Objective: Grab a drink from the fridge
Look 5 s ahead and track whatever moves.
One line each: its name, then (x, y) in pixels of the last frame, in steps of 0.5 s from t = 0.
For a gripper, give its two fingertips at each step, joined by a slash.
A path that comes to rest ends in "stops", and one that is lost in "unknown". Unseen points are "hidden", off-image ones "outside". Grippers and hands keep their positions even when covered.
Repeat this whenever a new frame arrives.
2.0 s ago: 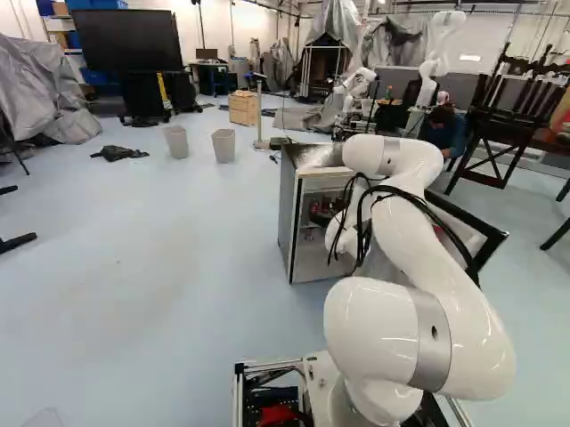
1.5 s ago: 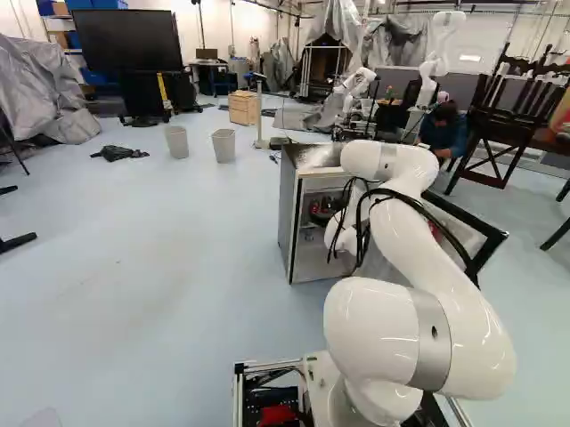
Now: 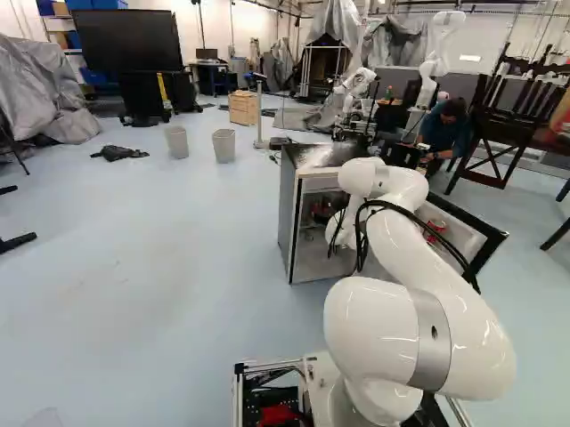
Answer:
robot's right gripper: (316, 211)/(338, 209) (318, 210)/(341, 209) (317, 208)/(339, 206) (317, 206)/(339, 205) (317, 205)/(339, 203) (316, 203)/(338, 202) (314, 203)/(336, 201) (319, 201)/(329, 201) (320, 203)/(328, 203) (321, 207)/(329, 207) (322, 208)/(331, 207)

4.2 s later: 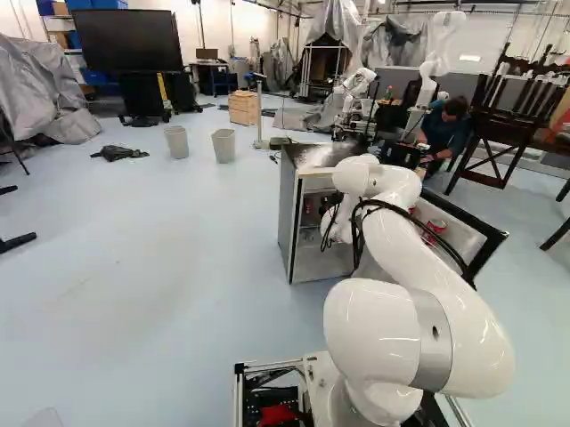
red soda can: hidden hidden hidden (330, 208) (331, 207) (332, 205) (332, 200) (334, 197) (335, 194) (336, 190) (338, 185)
robot's right gripper: (321, 205)/(329, 204) (322, 208)/(330, 207) (323, 208)/(332, 207) (324, 208)/(333, 208) (325, 207)/(335, 207) (326, 204)/(336, 204) (327, 198)/(337, 198) (328, 195)/(338, 195) (328, 192)/(339, 192) (328, 189)/(340, 188) (329, 180)/(341, 180)

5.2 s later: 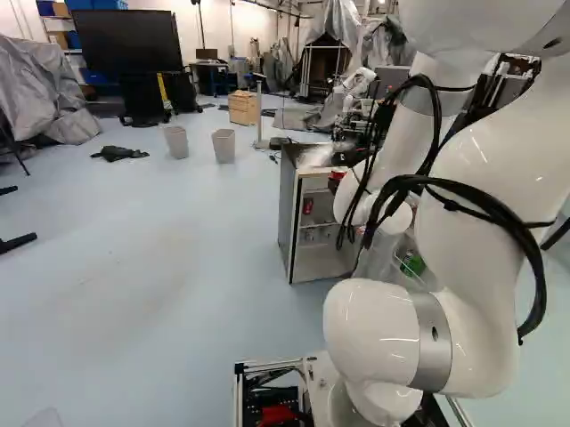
red soda can: (338, 182) (339, 174) (339, 168) (337, 162) (335, 156) (334, 154) stops
robot's right gripper: (330, 177)/(342, 176) (330, 168)/(342, 167) (330, 163)/(342, 162) (329, 158)/(341, 156) (329, 152)/(340, 151) (328, 150)/(339, 149) (326, 147)/(337, 145) (325, 148)/(335, 147) (324, 149)/(334, 147) (318, 150)/(342, 147) (320, 154)/(349, 150)

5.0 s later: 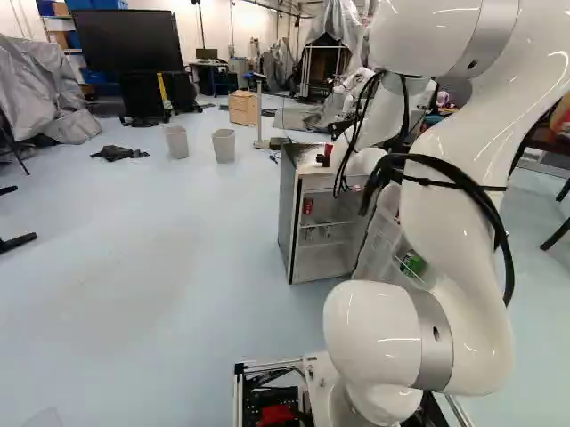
robot's right gripper: (320, 154)/(349, 150) (330, 154)/(361, 151) (348, 162)/(382, 161) (366, 165)/(403, 167) (384, 165)/(423, 172) (400, 168)/(441, 180) (414, 170)/(456, 187) (422, 177)/(462, 199) (434, 179)/(474, 203) (442, 178)/(481, 202) (439, 185)/(475, 207)

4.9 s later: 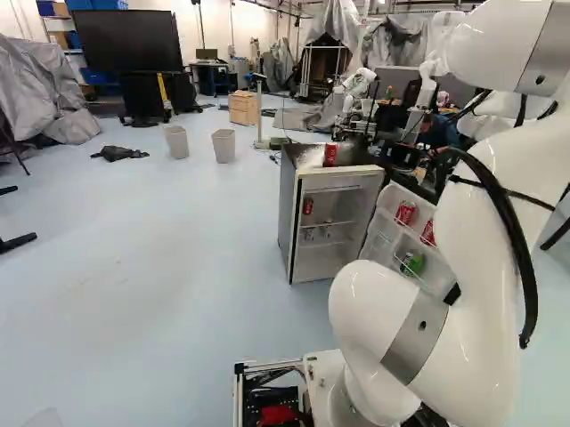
black mini fridge door: (422, 249) (422, 249) (422, 249) (422, 249) (422, 249) (414, 251) (405, 252) (394, 252) (382, 252) (370, 251) (360, 248)
robot's right gripper: (440, 183)/(476, 206) (439, 187)/(474, 209) (443, 191)/(479, 214) (437, 196)/(472, 219) (433, 197)/(468, 221) (428, 198)/(462, 221) (422, 198)/(457, 221) (416, 198)/(450, 221) (408, 199)/(443, 222) (398, 198)/(432, 220) (385, 196)/(419, 217)

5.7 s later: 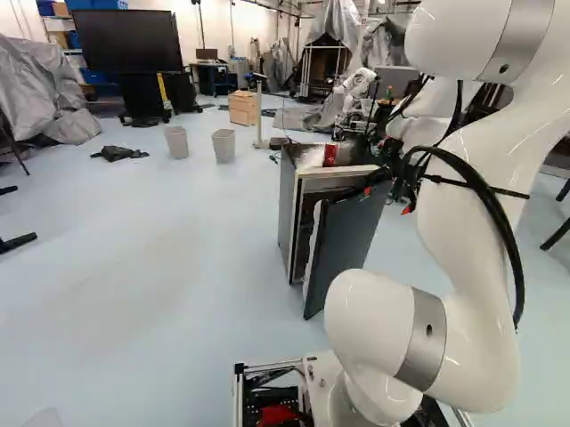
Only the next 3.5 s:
black mini fridge door: (346, 244) (340, 239) (337, 236) (337, 233) stops
robot's right gripper: (367, 194)/(400, 212) (355, 192)/(387, 208) (342, 189)/(374, 204) (331, 187)/(362, 200) (324, 184)/(354, 196) (322, 185)/(353, 197) (325, 186)/(357, 198) (327, 178)/(359, 189)

